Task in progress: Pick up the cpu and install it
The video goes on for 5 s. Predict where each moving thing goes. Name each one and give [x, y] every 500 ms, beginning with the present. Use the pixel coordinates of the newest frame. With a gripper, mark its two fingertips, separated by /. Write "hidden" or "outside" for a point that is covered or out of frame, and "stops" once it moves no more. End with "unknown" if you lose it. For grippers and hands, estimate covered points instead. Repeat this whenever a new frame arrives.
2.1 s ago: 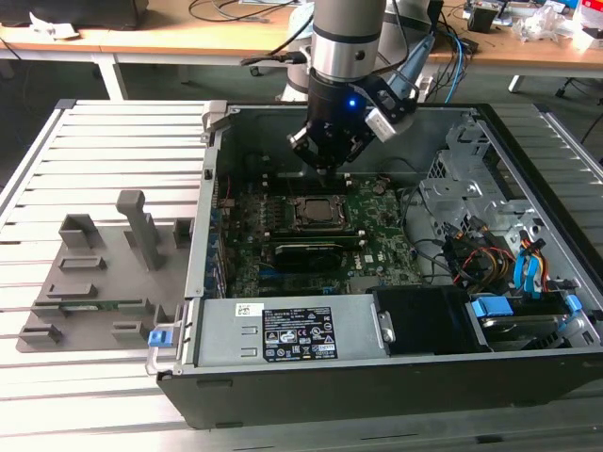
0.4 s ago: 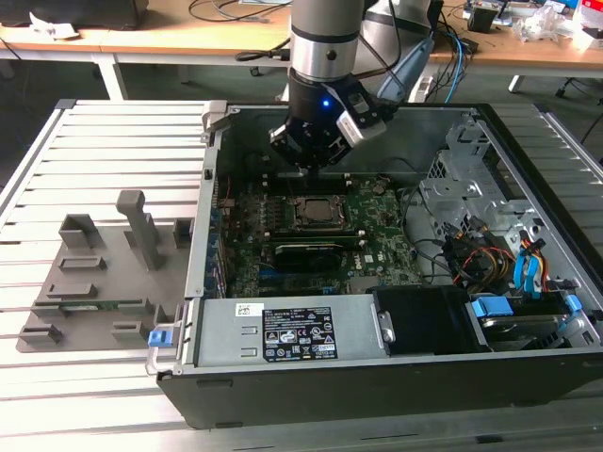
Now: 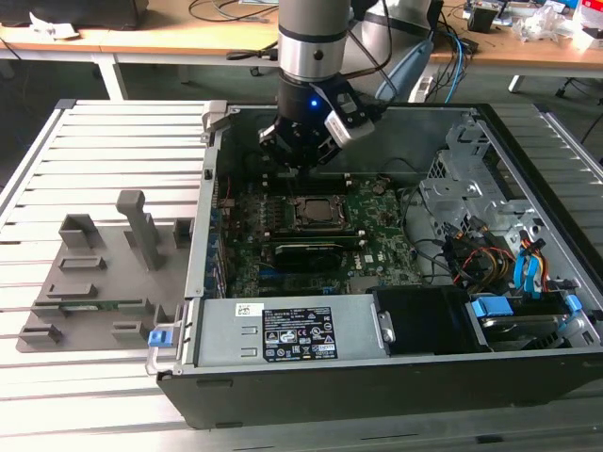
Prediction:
metal CPU socket lever: [288, 185] [288, 185] [288, 185] [289, 185] [289, 185] [296, 186] [303, 187] [310, 188] stops
gripper: [299, 185]/[299, 185] [289, 185]/[288, 185] [281, 185]/[281, 185] [278, 182]/[278, 182] [277, 178]/[277, 178] [286, 173]/[286, 173] [293, 173]/[293, 173] [298, 172]/[297, 172] [302, 173]/[302, 174] [302, 175]/[302, 175] [302, 178]/[302, 178]

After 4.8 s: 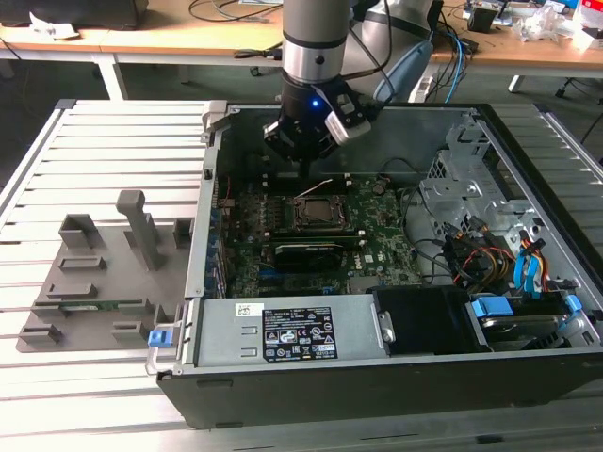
gripper: [302, 177]/[302, 177] [302, 180]/[302, 180] [302, 183]/[301, 183] [301, 186]/[301, 186] [301, 188]/[301, 188] [302, 188]/[302, 188] [308, 188]/[308, 188] [315, 190]/[314, 190] [318, 193]/[318, 193] [321, 195]/[321, 195] [325, 196]/[325, 196]

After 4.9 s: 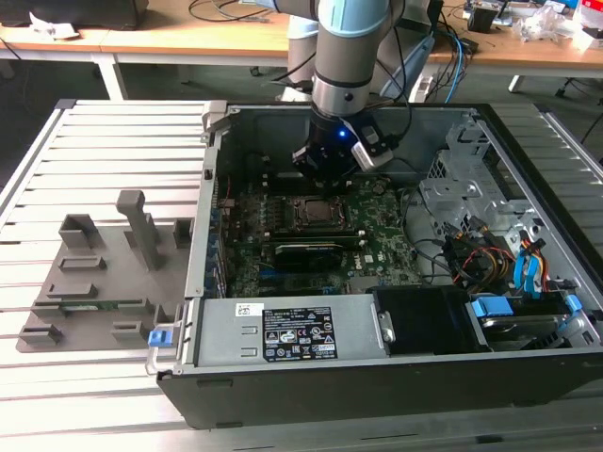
metal CPU socket lever: [341, 211] [328, 216] [322, 218] stops
gripper: [324, 196]/[324, 196] [326, 194]/[326, 194] [327, 197]/[326, 197] [328, 205]/[328, 205] [330, 213]/[329, 213] [331, 207]/[331, 207] [332, 201]/[332, 201] [333, 201]/[332, 201] [333, 201]/[332, 201] [333, 200]/[332, 200] [334, 210]/[333, 210]

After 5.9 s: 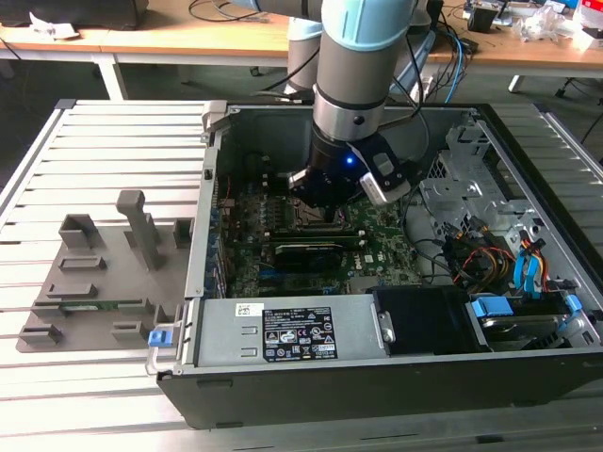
gripper: [328, 220]/[328, 220] [318, 223]/[318, 223] [310, 227]/[309, 227] [302, 230]/[302, 230] [295, 231]/[295, 231] [291, 229]/[290, 229] [290, 228]/[290, 228] [290, 228]/[289, 228] [296, 223]/[296, 223] [312, 219]/[312, 219] [321, 214]/[321, 214]

